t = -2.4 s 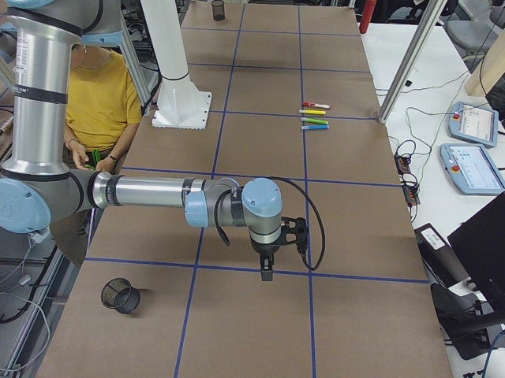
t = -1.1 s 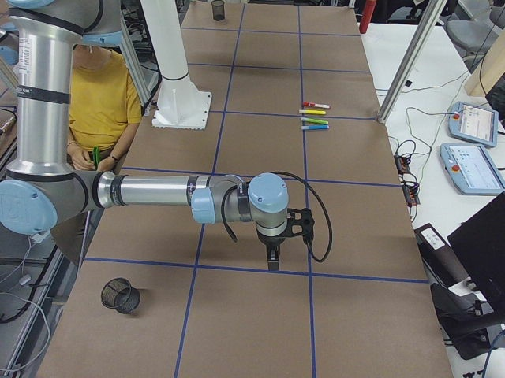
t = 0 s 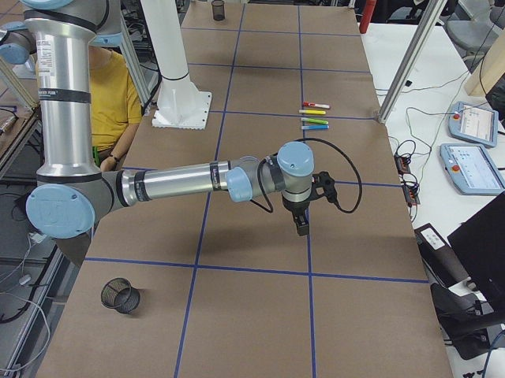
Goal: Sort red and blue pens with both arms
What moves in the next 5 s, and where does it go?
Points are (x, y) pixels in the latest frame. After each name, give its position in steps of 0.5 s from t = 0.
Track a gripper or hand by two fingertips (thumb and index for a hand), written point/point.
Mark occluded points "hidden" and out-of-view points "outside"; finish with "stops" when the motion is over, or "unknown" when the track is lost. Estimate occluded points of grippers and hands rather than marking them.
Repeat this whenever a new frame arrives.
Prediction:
reacher tool with green handle: (85, 220) (78, 218) (72, 218) (65, 221) (59, 224) (60, 225) (62, 227) (67, 229) (71, 232) stops
hand on the left: outside outside (86, 151)/(87, 156) (88, 147)/(89, 153) (90, 145)/(90, 151) (88, 147)/(88, 153) (89, 149)/(89, 155) (92, 150)/(92, 156) (94, 151)/(95, 158) (88, 131)/(89, 138) (76, 105)/(80, 111)
hand on the right: (100, 167)/(101, 175) (98, 169)/(95, 177) (97, 171)/(92, 178) (98, 172)/(93, 178) (99, 173)/(93, 178) (98, 173)/(90, 177) (97, 173)/(91, 177) (96, 173)/(93, 179) stops
robot's left gripper: outside (293, 3)/(288, 8) (298, 29)/(294, 34) (303, 56)/(299, 62) (308, 79)/(305, 86) (308, 89)/(306, 99) (306, 94)/(304, 103) (304, 97)/(303, 104) stops
robot's right gripper: (297, 195)/(307, 218) (301, 170)/(312, 190) (303, 150)/(310, 169) (301, 145)/(308, 162) stops

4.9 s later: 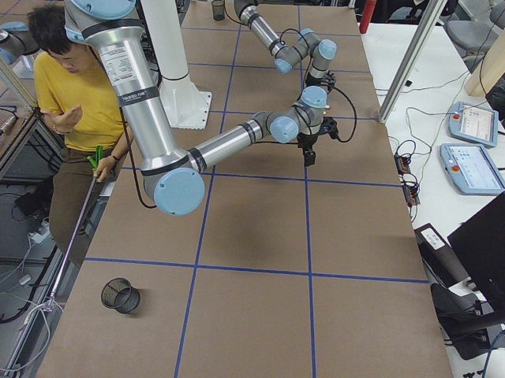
red and white pen: (316, 105) (316, 105) (316, 105) (316, 105) (316, 103) (316, 102) (303, 86) (287, 66) (267, 41) (255, 24) hidden
reacher tool with green handle: (74, 235) (58, 225) (44, 217) (46, 218) stops
hand on the left: (80, 106)/(81, 113) (66, 103)/(78, 104) (53, 100)/(74, 96) (43, 102)/(70, 96) (58, 105)/(75, 106) (73, 107)/(80, 117) (83, 132)/(88, 142) (91, 154)/(93, 163) (92, 155)/(95, 164) (93, 155)/(94, 164) (91, 154)/(89, 164)
robot's left gripper: (303, 100)/(302, 104) (303, 101)/(302, 105) (303, 102)/(302, 105) (303, 102)/(302, 105) (302, 102)/(302, 104) (303, 100)/(302, 102) (292, 87)/(292, 89) (274, 60)/(273, 62) (255, 31)/(254, 33) (239, 9)/(237, 10) outside

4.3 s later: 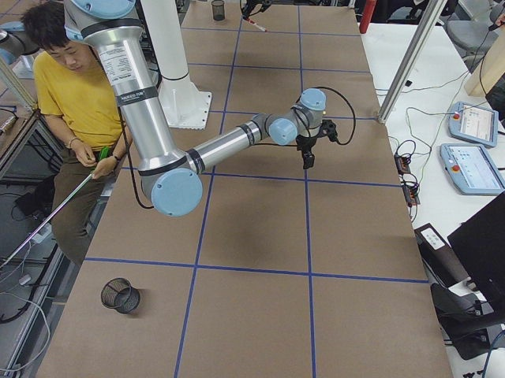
red and white pen: (255, 24) hidden hidden hidden hidden hidden (217, 3) (218, 5) stops
reacher tool with green handle: (49, 219) (49, 219) (49, 219) (49, 219) (49, 218) (49, 218) (49, 218) (49, 217) (48, 216) (47, 214) (43, 209)
hand on the left: (93, 155)/(95, 165) (92, 154)/(91, 164) (90, 153)/(86, 163) (94, 157)/(90, 167) (99, 160)/(96, 169) (102, 161)/(101, 170) (103, 162)/(102, 171) (104, 163)/(102, 172) (104, 163)/(101, 171) (104, 161)/(101, 169) (105, 156)/(102, 165)
robot's left gripper: (245, 16)/(243, 18) outside outside outside outside outside outside outside outside outside outside

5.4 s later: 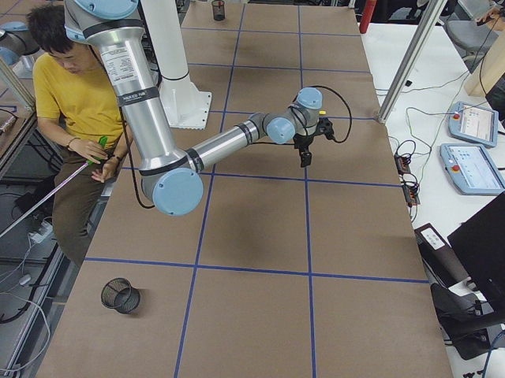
reacher tool with green handle: (38, 205) (51, 205) (73, 203) (94, 201) (95, 205) (97, 200) (100, 197) (101, 195) (102, 192) stops
hand on the left: (105, 152)/(102, 161) (108, 146)/(106, 154) (112, 140)/(111, 150) (115, 135)/(115, 146) (103, 135)/(105, 149) (98, 156)/(99, 167) (94, 171)/(94, 179) (91, 175)/(90, 182) (87, 178)/(85, 185) (84, 182)/(80, 188) (83, 183)/(79, 188)
hand on the right: (102, 175)/(92, 176) (101, 174)/(92, 176) (99, 174)/(93, 177) (98, 174)/(95, 178) (98, 173)/(98, 181) (98, 174)/(100, 182) stops
robot's right gripper: (297, 149)/(303, 166) (297, 149)/(304, 166) (297, 146)/(304, 163) (298, 136)/(303, 153) (304, 122)/(306, 138) (312, 114)/(311, 127) (311, 115)/(311, 127) (306, 121)/(306, 128) (304, 124)/(304, 130) stops

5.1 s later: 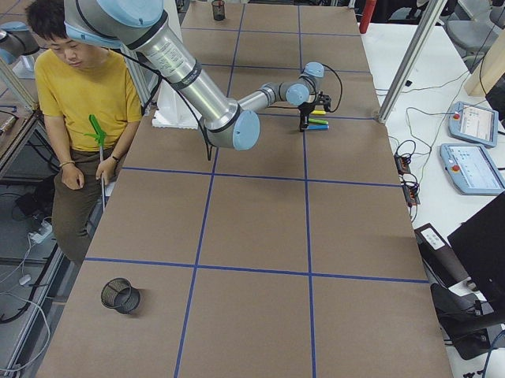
blue pen: (315, 128) (315, 126) (316, 124) (316, 122) (305, 139) (293, 156) (280, 174) (226, 209) (186, 235) (146, 261) (106, 287)
reacher tool with green handle: (103, 189) (100, 192) (97, 194) (94, 197) (92, 197) (91, 197) (89, 197) (94, 201) (92, 201) (89, 201) (87, 202)
hand on the right: (98, 175)/(103, 183) (96, 173)/(101, 182) (94, 172)/(100, 181) (92, 170)/(99, 180) outside outside outside outside outside outside (99, 166)/(101, 173)
robot's right gripper: (301, 127)/(302, 131) (301, 128)/(301, 130) (302, 124)/(302, 126) (300, 122)/(301, 124) (295, 126)/(296, 129) (283, 142)/(284, 145) (261, 179)/(263, 182) (206, 212)/(208, 216) (142, 232)/(143, 237) (97, 256)/(98, 261) (72, 290)/(74, 296)

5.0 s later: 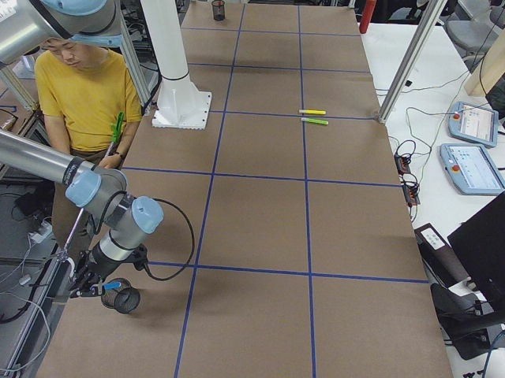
blue pen: (106, 287) (99, 295) (98, 293) (98, 292) (101, 293) (106, 295) (112, 298) (116, 300) stops
reacher tool with green handle: (87, 202) (84, 201) (91, 198) (95, 198) (94, 200) (96, 198) (99, 195) (98, 195) (88, 202) (85, 203) (83, 203)
hand on the left: outside outside outside (87, 144)/(83, 147) (100, 59)/(94, 52) (98, 96)/(92, 95) (96, 134)/(91, 137) (94, 163)/(90, 170) (94, 164)/(90, 170) (97, 160)/(93, 168) (100, 158)/(95, 165)
robot's right gripper: (72, 291)/(74, 296) (65, 300)/(66, 306) (66, 296)/(67, 301) (66, 296)/(67, 302) (69, 297)/(71, 303) (75, 297)/(79, 308) (102, 286)/(113, 310) (165, 269)/(181, 293) (221, 240)/(237, 262) (267, 227)/(275, 252) (275, 236)/(276, 263)

